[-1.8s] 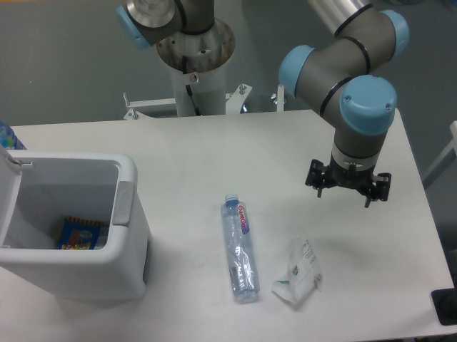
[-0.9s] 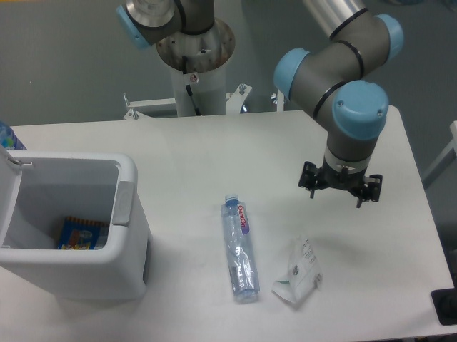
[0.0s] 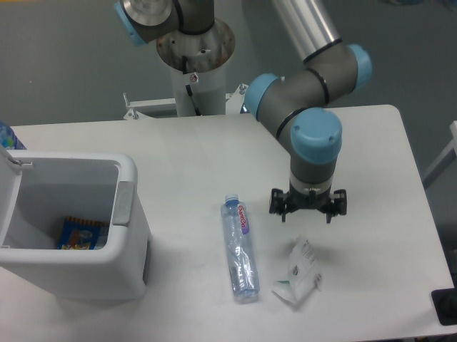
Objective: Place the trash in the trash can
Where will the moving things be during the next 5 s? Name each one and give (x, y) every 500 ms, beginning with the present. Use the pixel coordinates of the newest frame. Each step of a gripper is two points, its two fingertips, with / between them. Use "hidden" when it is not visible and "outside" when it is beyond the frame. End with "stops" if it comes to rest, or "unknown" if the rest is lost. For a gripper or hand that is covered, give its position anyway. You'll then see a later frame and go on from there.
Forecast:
white plastic wrapper: (300, 274) (300, 274) (300, 274) (299, 277) (300, 281) (305, 285) (311, 290) (297, 290) (244, 283) (173, 261) (104, 235)
gripper: (325, 218)/(284, 217) (320, 233)/(279, 233) (315, 249)/(275, 246) (300, 263)/(283, 263) (300, 268)/(292, 268) (307, 271)/(301, 271) (314, 274)/(308, 275) (300, 269)/(294, 270) (248, 259)/(240, 260) (157, 228)/(148, 227) (108, 211)/(99, 208)

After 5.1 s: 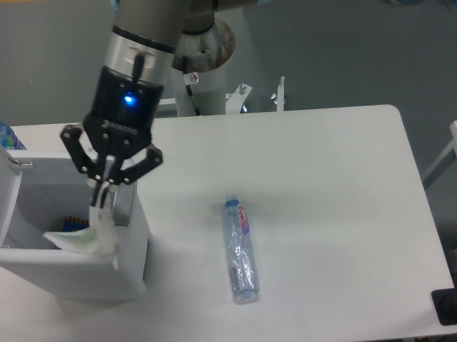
white plastic wrapper: (91, 229) (80, 210) (81, 228) stops
gripper: (97, 205)/(87, 203) (96, 202)/(54, 190) (149, 203)/(88, 188) (242, 257)/(185, 249) (299, 274)/(254, 276) (293, 288)/(252, 294) (277, 287)/(237, 293) (267, 286)/(227, 290) (270, 285)/(231, 289) (269, 285)/(236, 288) (261, 286)/(242, 288)

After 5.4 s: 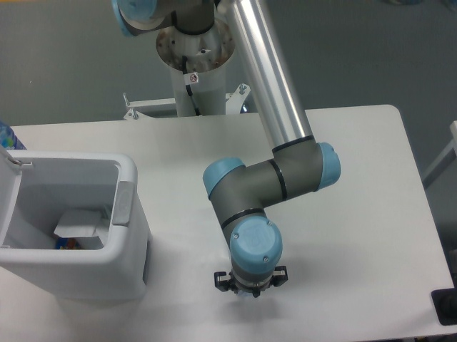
clear plastic water bottle: (240, 249) (245, 247) (209, 228) (174, 210) (139, 191) (104, 201) (69, 211) (34, 222) (83, 235) (81, 242) (81, 242)
gripper: (257, 287)/(244, 288) (265, 291)/(251, 292) (274, 279)/(255, 277) (231, 262)/(211, 256) (146, 216)/(123, 204) (59, 229)/(38, 214) (28, 240)/(5, 224) (18, 257)/outside (69, 247)/(12, 205) (285, 251)/(229, 233) (328, 267)/(284, 259)

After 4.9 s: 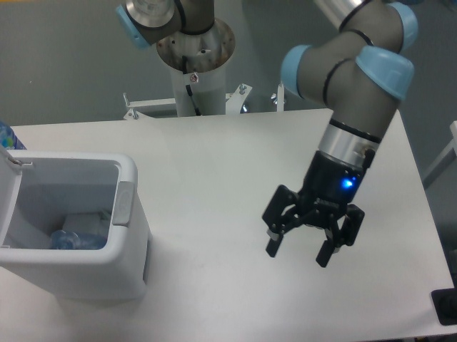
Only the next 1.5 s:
gripper: (322, 266)/(276, 258) (314, 257)/(273, 254) (315, 250)/(274, 249) (335, 230)/(292, 223)

